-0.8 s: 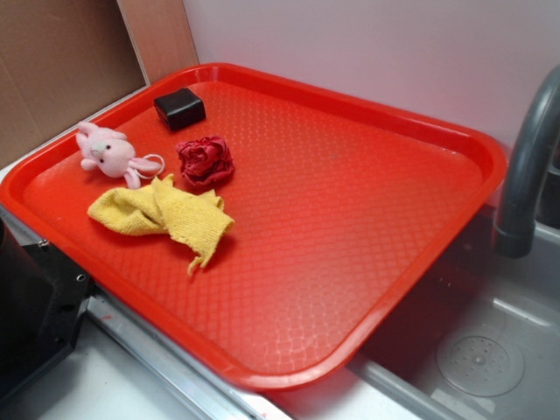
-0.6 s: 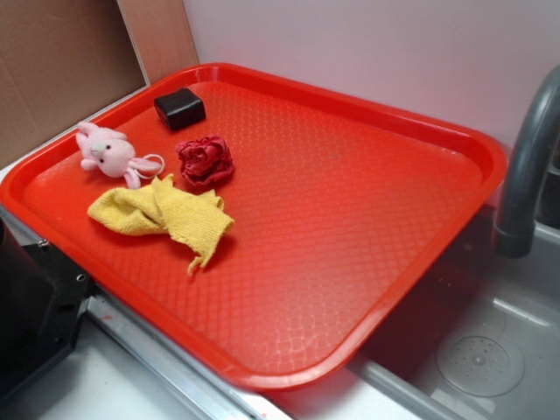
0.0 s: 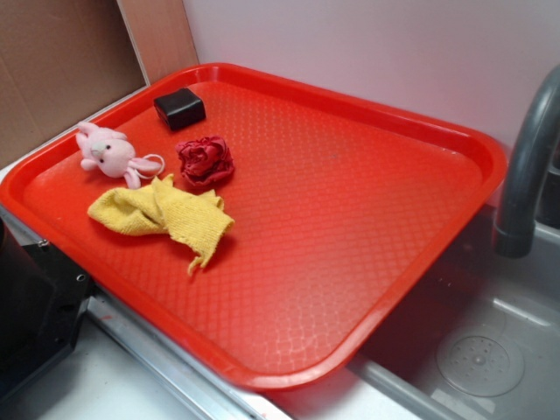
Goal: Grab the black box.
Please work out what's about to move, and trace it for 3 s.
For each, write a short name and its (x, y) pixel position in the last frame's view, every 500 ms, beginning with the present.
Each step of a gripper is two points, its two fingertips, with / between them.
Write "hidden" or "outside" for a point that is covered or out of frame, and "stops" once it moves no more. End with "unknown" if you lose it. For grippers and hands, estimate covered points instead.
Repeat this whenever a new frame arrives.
robot's right gripper: outside (50, 29)/outside (103, 63)/(164, 36) (141, 81)/(193, 53) (146, 99)/(195, 74) (162, 120)/(208, 91) (163, 127)/(208, 99)

